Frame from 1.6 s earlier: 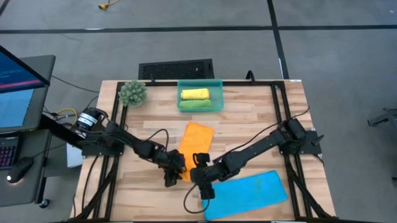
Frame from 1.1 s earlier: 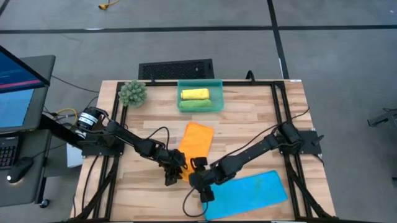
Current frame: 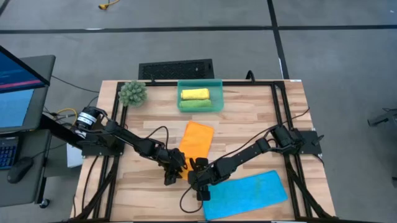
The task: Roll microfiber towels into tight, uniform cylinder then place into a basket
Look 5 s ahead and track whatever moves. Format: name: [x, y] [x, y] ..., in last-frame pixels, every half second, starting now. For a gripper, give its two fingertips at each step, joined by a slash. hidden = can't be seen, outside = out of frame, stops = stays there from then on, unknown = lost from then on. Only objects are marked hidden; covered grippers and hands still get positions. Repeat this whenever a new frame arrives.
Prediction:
robot's left gripper: [182, 172]/[182, 177] [175, 163]/[174, 170] [172, 170]/[171, 177] [175, 177]/[174, 184] [178, 174]/[176, 180] [181, 167]/[180, 174] [183, 161]/[182, 168] stops
robot's right gripper: [196, 186]/[195, 176] [194, 177]/[194, 177] [189, 179]/[189, 179] [190, 177]/[190, 177] [188, 177]/[188, 177] [187, 176]/[187, 176] [188, 176]/[189, 176] [190, 176]/[192, 175] [204, 167]/[206, 166] [209, 170]/[210, 168] [201, 181]/[202, 173]

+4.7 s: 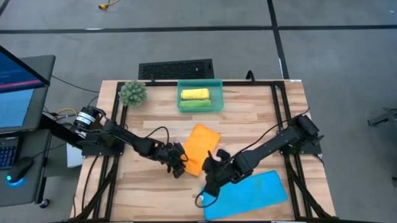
orange microfiber towel: [200, 149] [200, 149] [199, 149] [197, 150] [194, 154] [192, 157] stops
robot's left gripper: [181, 163]/[184, 167] [182, 164]/[184, 168] [182, 164]/[184, 169] [181, 164]/[182, 170] [169, 162]/[171, 168] [170, 168]/[170, 175] [170, 176]/[169, 183] [171, 178]/[170, 185] [173, 179]/[171, 186] [175, 174]/[173, 181] [179, 172]/[178, 179]
robot's right gripper: [208, 174]/[209, 171] [195, 184]/[196, 173] [197, 180]/[197, 169] [197, 180]/[199, 170] [198, 174]/[198, 173] [186, 180]/[186, 179] stops

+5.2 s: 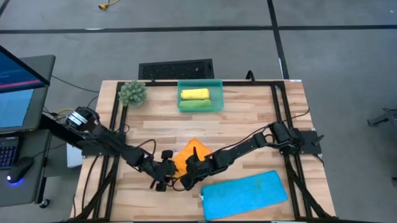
orange microfiber towel: [192, 160] [195, 160] [196, 159] [196, 159] [196, 158] [196, 158] [196, 157] [195, 159] [196, 165] [196, 168] [194, 170]
robot's left gripper: [178, 171]/[177, 178] [180, 167]/[180, 173] [180, 166]/[179, 172] [180, 165]/[181, 170] [180, 165]/[181, 170] [180, 165]/[181, 171] [179, 167]/[180, 172] [176, 164]/[177, 170] [171, 161]/[172, 168] [180, 164]/[179, 171] [176, 173]/[174, 180]
robot's right gripper: [188, 180]/[189, 180] [186, 182]/[190, 178] [197, 176]/[200, 171] [196, 182]/[197, 175] [189, 179]/[189, 167] [188, 184]/[188, 173] [190, 180]/[192, 170] [194, 178]/[194, 177] [195, 184]/[196, 184] stops

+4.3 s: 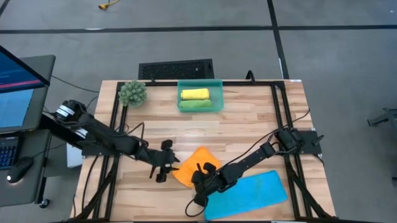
orange microfiber towel: [197, 167] [195, 169] [193, 171] [194, 172] [196, 172] [197, 172] [197, 172] [197, 173] stops
robot's left gripper: [180, 162]/[179, 169] [176, 174]/[173, 181] [176, 173]/[174, 180] [179, 178]/[177, 185] [182, 176]/[180, 183] [185, 172]/[183, 179] [178, 179]/[177, 185] [184, 175]/[184, 177] [186, 178]/[186, 180] [183, 175]/[183, 176] [183, 175]/[183, 176]
robot's right gripper: [197, 186]/[197, 185] [194, 185]/[195, 185] [187, 184]/[187, 184] [188, 184]/[189, 184] [193, 185]/[193, 185] [192, 187]/[192, 187] [193, 187]/[193, 187] [193, 188]/[193, 188] [191, 190]/[195, 187] [196, 176]/[203, 171] [202, 185]/[210, 180]

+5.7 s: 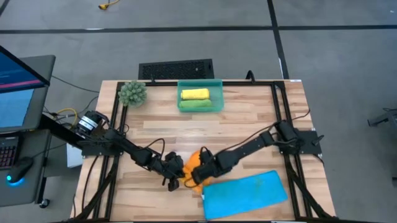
orange microfiber towel: [196, 171] [195, 157] [198, 154] [198, 154] [198, 154] [199, 154] [199, 154] [198, 154] [196, 153] [194, 154] [191, 159]
robot's left gripper: [183, 174]/[183, 176] [184, 168]/[185, 169] [185, 164]/[186, 165] [186, 163]/[186, 164] [186, 164]/[186, 165] [186, 165]/[186, 166] [186, 165]/[186, 166] [185, 165]/[186, 166] [182, 162]/[183, 163] [174, 155]/[175, 156] [174, 163]/[174, 164]
robot's right gripper: [203, 171]/[209, 168] [201, 150]/[204, 147] [202, 147]/[205, 143] [207, 156]/[209, 151] [218, 185]/[219, 180] [208, 182]/[208, 171] [202, 177]/[200, 167] [206, 175]/[204, 165] [203, 171]/[203, 164] [201, 167]/[202, 166] [193, 175]/[193, 174]

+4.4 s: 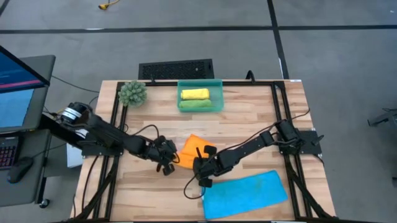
orange microfiber towel: [195, 153] [192, 158] [189, 163] [190, 165] [191, 166] [194, 167] [194, 169] [194, 170] [196, 171] stops
robot's left gripper: [176, 157]/[176, 158] [173, 159]/[173, 161] [176, 172]/[176, 173] [175, 173]/[175, 173] [182, 171]/[182, 172] [184, 171]/[185, 171] [183, 174]/[183, 174] [180, 175]/[180, 175] stops
robot's right gripper: [202, 166]/[202, 165] [194, 175]/[194, 174] [191, 177]/[191, 177] [189, 179]/[189, 179] [191, 181]/[191, 181] [191, 184]/[192, 183] [190, 189]/[194, 183] [192, 188]/[195, 183] [209, 168]/[212, 164] [219, 162]/[220, 161] [202, 168]/[202, 167]

